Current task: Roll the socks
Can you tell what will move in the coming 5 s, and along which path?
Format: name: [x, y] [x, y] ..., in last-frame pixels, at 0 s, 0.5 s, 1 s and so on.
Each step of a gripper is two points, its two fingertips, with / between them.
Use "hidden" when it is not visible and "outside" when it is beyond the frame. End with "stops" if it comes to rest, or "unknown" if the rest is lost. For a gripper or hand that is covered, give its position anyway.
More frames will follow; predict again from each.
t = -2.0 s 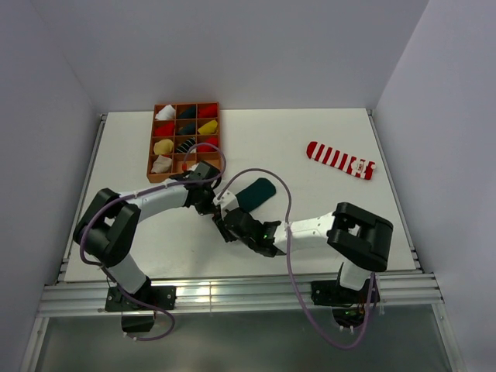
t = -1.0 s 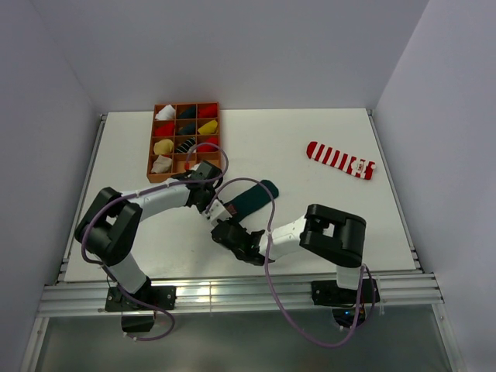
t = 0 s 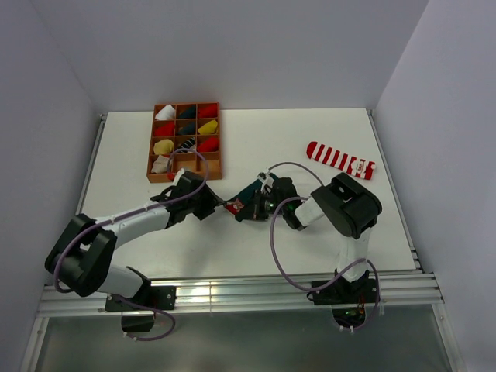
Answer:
dark green sock: [251, 195] [251, 195] [251, 195] [252, 195] [255, 194] [256, 194] [257, 194] [257, 194] [254, 192] [244, 195] [241, 195]
robot's left gripper: [214, 209]/[223, 201] [220, 211]/[229, 203] [223, 207]/[231, 200] [229, 203]/[229, 203] [230, 204]/[230, 204] [230, 205]/[230, 205] [230, 206]/[230, 206] [230, 206]/[230, 206] [222, 205]/[228, 203] [202, 200]/[218, 190] [211, 212]/[225, 203]

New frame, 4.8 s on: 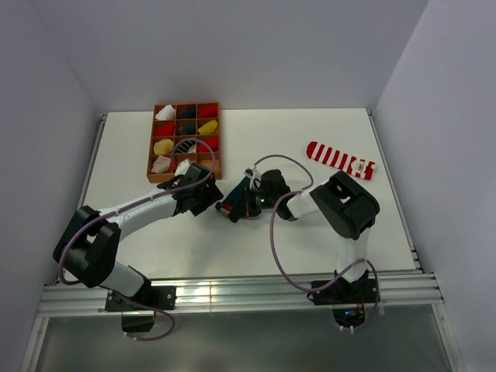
dark green sock: [240, 195] [241, 195] [242, 195] [244, 196] [250, 198] [251, 197] [252, 197] [252, 197] [247, 197] [242, 198] [240, 198]
robot's left gripper: [206, 207]/[221, 196] [213, 212]/[225, 204] [217, 213]/[225, 207] [226, 207]/[226, 207] [229, 206]/[229, 206] [229, 206]/[229, 206] [229, 206]/[229, 206] [229, 206]/[230, 206] [216, 210]/[231, 203] [208, 209]/[223, 198] [210, 213]/[223, 203]
robot's right gripper: [230, 216]/[230, 216] [232, 216]/[232, 216] [232, 216]/[232, 216] [232, 214]/[235, 214] [240, 218]/[248, 215] [231, 223]/[240, 216] [230, 219]/[239, 213] [236, 216]/[236, 216] [235, 216]/[235, 216] [230, 218]/[230, 218] [232, 219]/[232, 219]

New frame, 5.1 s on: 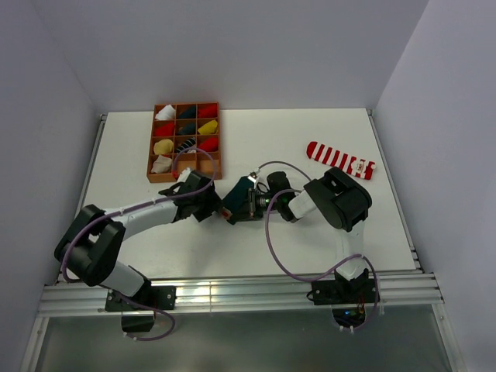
robot's left gripper: [211, 213]/[223, 204] [212, 214]/[221, 207] [220, 207]/[220, 207] [221, 206]/[221, 206] [221, 206]/[222, 206] [221, 206]/[222, 206] [219, 206]/[221, 205] [203, 204]/[219, 195] [201, 209]/[214, 199] [201, 214]/[211, 204] [204, 210]/[210, 204]
robot's right gripper: [231, 219]/[231, 219] [231, 219]/[231, 219] [232, 217]/[232, 217] [235, 209]/[242, 206] [228, 219]/[235, 213] [227, 220]/[234, 214] [230, 216]/[230, 216] [227, 217]/[227, 217] [223, 220]/[223, 220] stops

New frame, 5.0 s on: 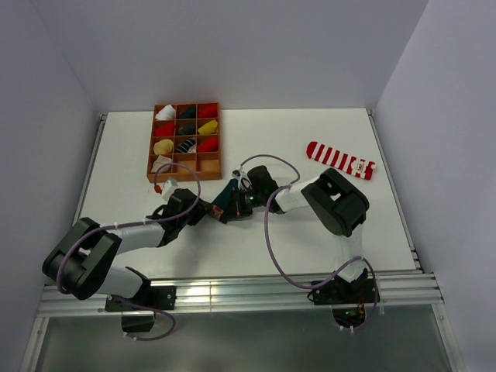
dark green sock: [230, 198] [233, 198] [239, 195] [242, 195] [242, 195] [240, 194] [233, 194] [232, 194] [231, 195] [233, 195] [236, 194]
robot's left gripper: [205, 210]/[210, 204] [212, 203]/[213, 203] [216, 201]/[216, 201] [218, 203]/[218, 202] [218, 203]/[218, 203] [208, 210]/[220, 201] [208, 213]/[219, 203] [206, 208]/[217, 198] [208, 202]/[213, 197] [213, 199]/[215, 197] [215, 201]/[217, 200]
robot's right gripper: [222, 219]/[222, 219] [223, 217]/[228, 216] [226, 215]/[235, 210] [223, 215]/[232, 207] [226, 215]/[230, 212] [228, 213]/[228, 213] [224, 210]/[224, 210] [223, 211]/[224, 211] [222, 211]/[222, 211] [225, 209]/[229, 209] [226, 213]/[236, 208]

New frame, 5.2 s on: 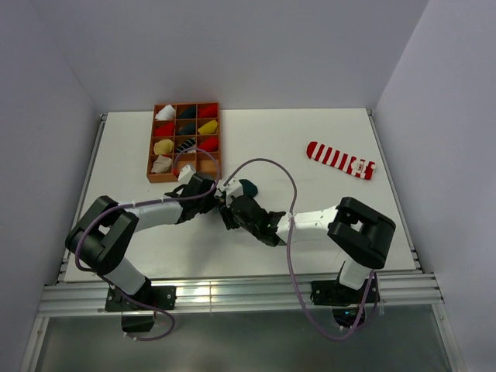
robot's left gripper: [215, 202]/[217, 200] [215, 202]/[217, 201] [214, 202]/[216, 200] [203, 209]/[217, 198] [205, 208]/[218, 196] [208, 211]/[220, 200] [215, 205]/[221, 200] stops
robot's right gripper: [221, 214]/[231, 206] [220, 215]/[229, 207] [226, 209]/[226, 209] [227, 208]/[227, 208] [227, 211]/[227, 211] [228, 212]/[228, 212] [228, 212]/[228, 212] [235, 210]/[240, 210] [228, 216]/[236, 210] [225, 218]/[232, 211] [228, 213]/[229, 213]

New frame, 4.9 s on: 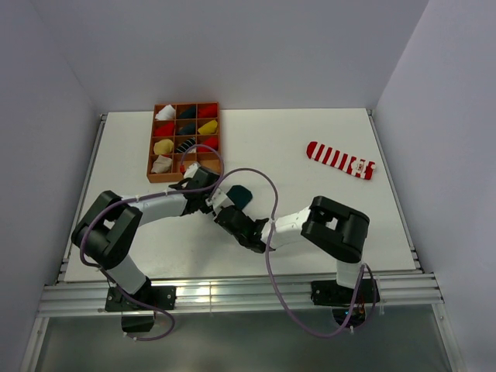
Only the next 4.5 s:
dark green sock: [236, 199] [232, 199] [227, 202] [226, 204] [225, 204] [227, 203] [228, 202] [228, 200] [226, 201] [220, 208]
robot's left gripper: [218, 206]/[222, 203] [209, 208]/[224, 199] [204, 208]/[217, 197] [206, 213]/[218, 203] [210, 211]/[218, 204] [216, 207]/[221, 203] [216, 207]/[221, 203] [216, 207]/[221, 203] [209, 211]/[222, 201] [200, 216]/[213, 204]
robot's right gripper: [227, 215]/[230, 212] [228, 212]/[228, 212] [225, 214]/[225, 214] [225, 214]/[225, 214] [224, 215]/[224, 215] [231, 213]/[237, 211] [225, 216]/[233, 209] [223, 218]/[229, 212] [226, 215]/[226, 215] [221, 220]/[221, 220]

